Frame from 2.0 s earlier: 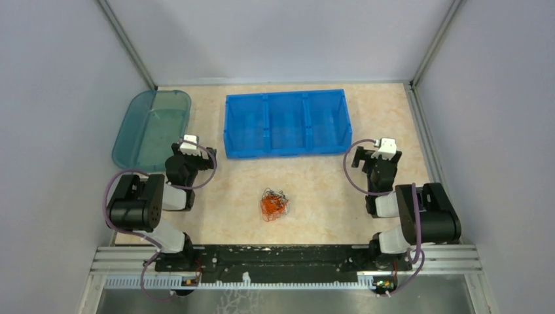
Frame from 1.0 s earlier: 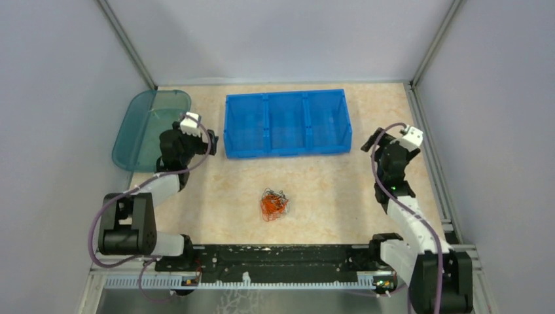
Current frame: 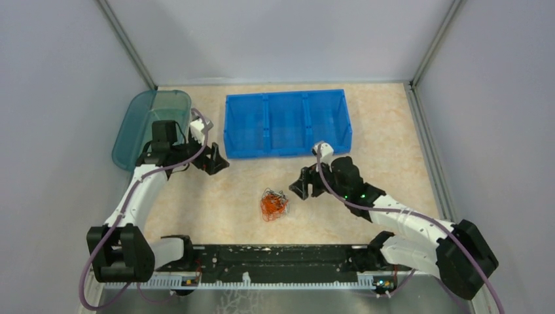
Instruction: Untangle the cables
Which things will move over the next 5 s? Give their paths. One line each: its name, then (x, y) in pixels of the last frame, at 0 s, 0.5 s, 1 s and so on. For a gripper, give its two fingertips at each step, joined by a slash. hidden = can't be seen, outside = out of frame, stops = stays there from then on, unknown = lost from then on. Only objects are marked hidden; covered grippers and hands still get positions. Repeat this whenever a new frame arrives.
tangled orange and black cable bundle: (274, 205) (274, 205) (274, 205) (274, 205) (274, 205) (274, 205) (274, 205) (273, 206) (271, 202) (262, 188) (255, 195)
short white cable: (276, 200) (276, 200) (276, 200) (276, 200) (276, 200) (276, 200) (276, 200) (275, 200) (273, 196) (262, 182) (254, 187)
long white cable: (276, 202) (276, 202) (276, 202) (276, 202) (276, 202) (276, 202) (276, 202) (275, 203) (273, 199) (263, 184) (256, 190)
robot's left gripper: (214, 152)/(228, 164) (217, 159)/(229, 172) (219, 161)/(230, 175) (219, 161)/(231, 175) (220, 161)/(231, 175) (219, 159)/(231, 174) (220, 159)/(231, 174) (220, 161)/(231, 176) (220, 162)/(231, 177) (233, 164)/(240, 184) (247, 171)/(247, 188)
robot's right gripper: (289, 187)/(302, 179) (276, 188)/(285, 180) (274, 188)/(280, 183) (274, 187)/(282, 180) (273, 187)/(280, 180) (274, 191)/(278, 186) (274, 191)/(281, 183) (273, 198)/(278, 193) (272, 188)/(272, 188) (258, 177)/(258, 177) (250, 180)/(250, 180)

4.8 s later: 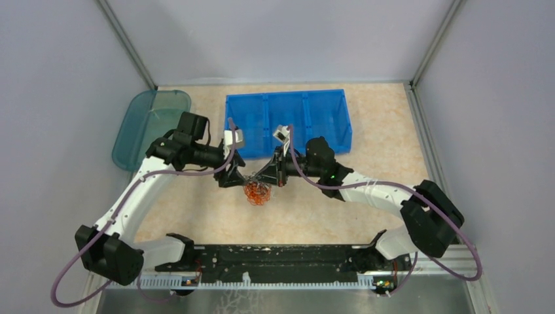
tangled orange and black cable bundle: (257, 192) (251, 200) (248, 202) (246, 200) (247, 193) (248, 188) (251, 192) (248, 194) (246, 196) (255, 197) (265, 198)
short white cable: (256, 185) (251, 193) (248, 194) (246, 192) (246, 188) (247, 184) (249, 187) (246, 189) (246, 188) (252, 188) (255, 184)
long white cable: (258, 187) (252, 195) (249, 197) (247, 195) (247, 190) (248, 186) (249, 190) (247, 191) (245, 192) (253, 194) (263, 196)
robot's left gripper: (246, 166)/(248, 183) (247, 171)/(245, 189) (247, 184)/(246, 192) (246, 187)/(246, 187) (246, 180)/(246, 180) (248, 175)/(248, 175) (249, 179)/(249, 179) (249, 182)/(249, 182) (251, 180)/(251, 180) (249, 175)/(249, 175) (245, 164)/(245, 164)
robot's right gripper: (252, 178)/(252, 178) (247, 182)/(247, 182) (245, 181)/(245, 181) (244, 183)/(245, 179) (250, 185)/(256, 171) (246, 178)/(257, 163) (244, 173)/(256, 160) (243, 178)/(254, 164) (239, 176)/(249, 165) (253, 183)/(263, 174) (265, 189)/(275, 182)

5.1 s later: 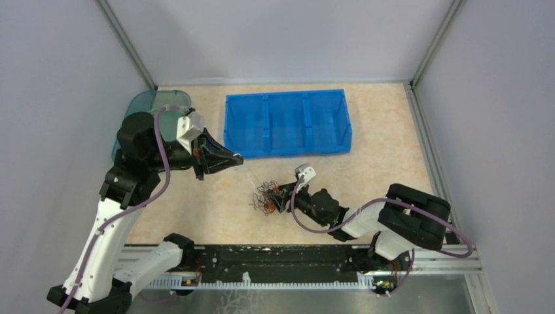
tangled orange and black cable bundle: (268, 199) (265, 203) (257, 200) (257, 207) (257, 210) (257, 207) (258, 205) (266, 206) (267, 206) stops
short white cable: (255, 182) (253, 175) (245, 183) (247, 184) (247, 181) (246, 172) (244, 163) (198, 134) (197, 126) (223, 128) (242, 122)
long white cable: (265, 196) (264, 199) (253, 199) (258, 207) (261, 211) (260, 208) (259, 204) (271, 205) (272, 205) (278, 208) (281, 210)
robot's left gripper: (243, 161)/(243, 161) (236, 141)/(236, 141) (240, 157)/(240, 157) (240, 158)/(240, 158) (239, 155)/(239, 155) (237, 146)/(237, 146) (229, 134)/(229, 134) (186, 78)/(186, 78) (178, 70)/(178, 70) (220, 94)/(220, 94) (236, 81)/(236, 81)
robot's right gripper: (268, 193)/(278, 186) (273, 197)/(285, 190) (261, 182)/(279, 166) (240, 203)/(250, 182) (226, 203)/(235, 186) (234, 200)/(243, 188) (247, 205)/(256, 194) (259, 207)/(269, 198) (259, 202)/(273, 189) (264, 182)/(280, 168) (270, 182)/(288, 170)

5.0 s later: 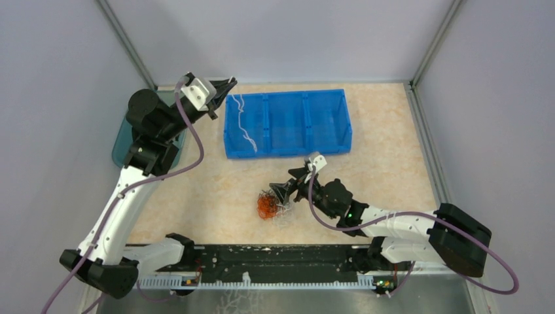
short white cable: (243, 121) (253, 126) (251, 131) (248, 131) (246, 124) (247, 101) (246, 126) (248, 133) stops
robot's left gripper: (236, 80)/(236, 80) (247, 73)/(247, 73) (245, 86)/(245, 86) (241, 96)/(241, 96) (230, 46)/(230, 46) (234, 51)/(234, 51) (243, 88)/(243, 88) (240, 91)/(252, 103) (231, 118)/(244, 136) (232, 143)/(240, 161) (230, 148)/(238, 167)
robot's right gripper: (271, 182)/(288, 170) (274, 183)/(292, 171) (271, 181)/(290, 170) (276, 192)/(294, 181) (275, 187)/(294, 176) (275, 183)/(294, 174) (278, 183)/(297, 175) (277, 183)/(296, 175) (278, 207)/(292, 198) (280, 219)/(292, 209) (284, 220)/(298, 209)

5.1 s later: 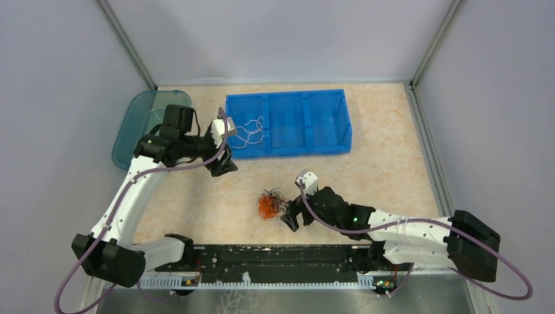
tangled orange and black cable bundle: (271, 206) (275, 198) (278, 191) (281, 188) (282, 187) (283, 186) (277, 186) (274, 188) (274, 191) stops
long white cable: (281, 211) (281, 206) (281, 201) (282, 198) (282, 198) hidden (273, 189) (264, 184) (257, 188) (252, 190) (249, 181)
robot's left gripper: (230, 149)/(238, 168) (226, 149)/(234, 169) (223, 149)/(233, 171) (224, 150)/(233, 172) (224, 150)/(233, 172) (224, 150)/(233, 173) (225, 156)/(233, 180) (234, 180)/(238, 203) (239, 182)/(241, 193) (241, 183)/(241, 187) (238, 177)/(238, 177)
robot's right gripper: (281, 217)/(297, 203) (270, 213)/(283, 197) (281, 189)/(300, 184) (282, 193)/(298, 184) (270, 216)/(281, 206) (274, 210)/(276, 209) (267, 193)/(267, 193) (256, 187)/(256, 187) (248, 190)/(248, 189) (246, 194)/(246, 194) (243, 192)/(247, 187)

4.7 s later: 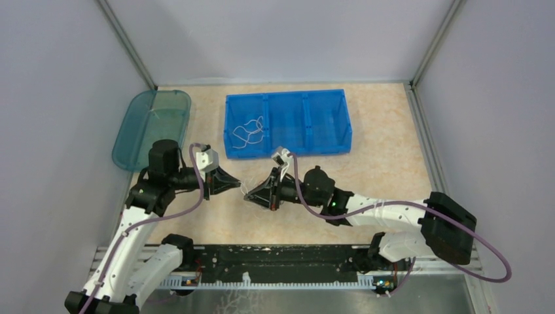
tangled orange and black cable bundle: (271, 192) (269, 191) (271, 190) (266, 191) (263, 192) (265, 194) (269, 197) (272, 199) stops
long white cable: (250, 191) (248, 173) (245, 166) (241, 160) (227, 141) (204, 110) (161, 67) (150, 90) (245, 95) (246, 101) (244, 97)
robot's left gripper: (241, 184)/(241, 184) (230, 161)/(230, 161) (226, 155)/(226, 155) (223, 147)/(223, 147) (206, 118)/(206, 118) (173, 75)/(173, 75) outside outside (197, 48)/(197, 48) (213, 47)/(213, 47) (216, 44)/(216, 44)
robot's right gripper: (244, 195)/(245, 195) (257, 187)/(264, 179) (246, 183)/(255, 171) (236, 190)/(246, 179) (248, 199)/(258, 190) (254, 202)/(264, 194) (262, 207)/(273, 199) (265, 204)/(278, 195) (269, 194)/(282, 184) (273, 191)/(288, 181) (277, 190)/(293, 181)

